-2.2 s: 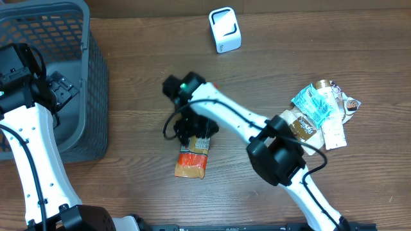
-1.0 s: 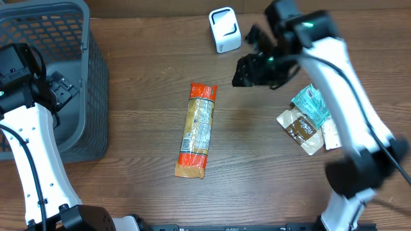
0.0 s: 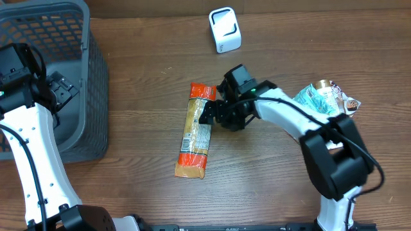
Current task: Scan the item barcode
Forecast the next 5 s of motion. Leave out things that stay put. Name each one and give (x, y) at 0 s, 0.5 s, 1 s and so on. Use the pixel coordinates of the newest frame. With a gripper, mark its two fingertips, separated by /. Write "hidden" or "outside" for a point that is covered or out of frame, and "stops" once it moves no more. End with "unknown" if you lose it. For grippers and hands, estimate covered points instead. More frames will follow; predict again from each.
spaghetti pack with orange ends: (196, 130) (193, 130) (216, 134) (235, 127) (231, 134) (233, 135) (229, 139) (226, 141) (227, 141) (227, 141) (240, 141)
robot's right gripper: (201, 122)/(222, 126) (195, 128)/(206, 132) (214, 133)/(216, 133) (236, 119)/(238, 119) (215, 137)/(234, 129) (227, 132)/(249, 127) (217, 146)/(234, 143) (227, 133)/(244, 135) (232, 124)/(255, 128) (226, 130)/(241, 135) (226, 132)/(230, 134)

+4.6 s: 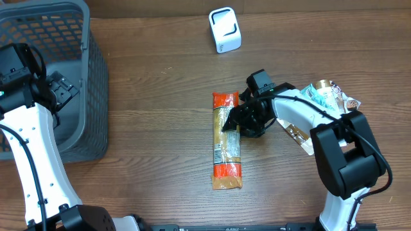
spaghetti pack with orange ends: (227, 141) (243, 141) (255, 142) (259, 143) (256, 144) (252, 145) (251, 145) (261, 140) (262, 139) (240, 132) (230, 128)
robot's right gripper: (225, 130)/(238, 135) (230, 133)/(233, 135) (278, 123)/(278, 123) (255, 135)/(258, 135) (248, 143)/(267, 137) (240, 155)/(261, 146) (236, 159)/(255, 150) (257, 158)/(264, 154) (260, 155)/(261, 155) (228, 151)/(229, 151) (243, 137)/(243, 137)

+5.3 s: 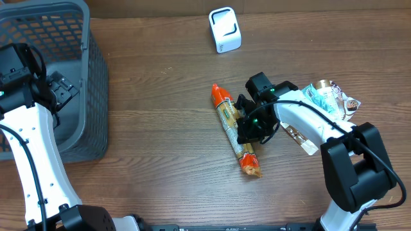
spaghetti pack with orange ends: (235, 130) (238, 130) (238, 130) (240, 129) (241, 129) (242, 126) (250, 107) (259, 88) (265, 71) (254, 54) (230, 28)
robot's right gripper: (242, 143)/(242, 143) (246, 141)/(246, 141) (243, 141)/(252, 140) (241, 141)/(254, 139) (239, 140)/(254, 136) (239, 142)/(249, 140) (244, 132)/(245, 132) (256, 100)/(256, 100) (267, 83)/(267, 84) (250, 69)/(251, 69) (230, 35)/(231, 34)

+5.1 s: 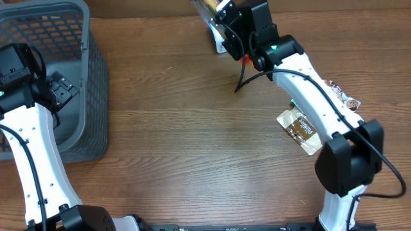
spaghetti pack with orange ends: (225, 22) (222, 19) (211, 19) (211, 20) (214, 38) (277, 37) (308, 66) (339, 96) (357, 112) (366, 119) (369, 122)
teal packet: (312, 105) hidden (312, 105) (312, 105) (312, 105) (312, 105) (306, 110) (300, 116) (293, 125) (285, 138) (281, 142)
robot's right gripper: (229, 30)/(230, 29) (225, 19)/(226, 18) (223, 24)/(223, 23) (224, 23)/(225, 22) (225, 44)/(226, 43) (285, 41)/(286, 41) (371, 72)/(372, 73) (351, 98)/(353, 102) (317, 88)/(343, 107) (305, 91)/(335, 104) (310, 99)/(342, 110)

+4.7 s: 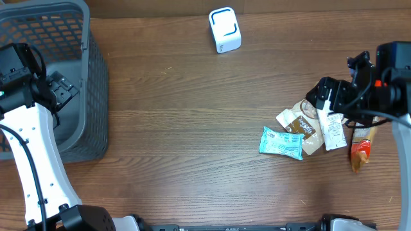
robot's right gripper: (308, 97)/(339, 108) (310, 99)/(342, 109) (310, 99)/(342, 110) (309, 100)/(342, 110) (318, 95)/(361, 96) (326, 88)/(368, 89) (331, 106)/(372, 102) (326, 123)/(365, 118) (315, 124)/(352, 120) (302, 130)/(335, 128) (302, 130)/(335, 128)

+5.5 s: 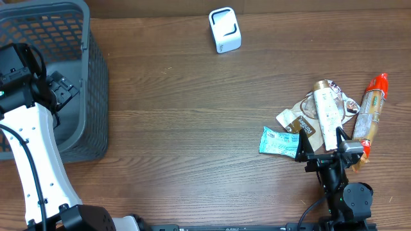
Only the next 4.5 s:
robot's left gripper: (38, 119)/(65, 91) (38, 119)/(65, 91) (48, 75)/(79, 49) (78, 101)/(106, 86) (92, 133)/(117, 119) (96, 139)/(119, 126) (103, 144)/(126, 129) stops

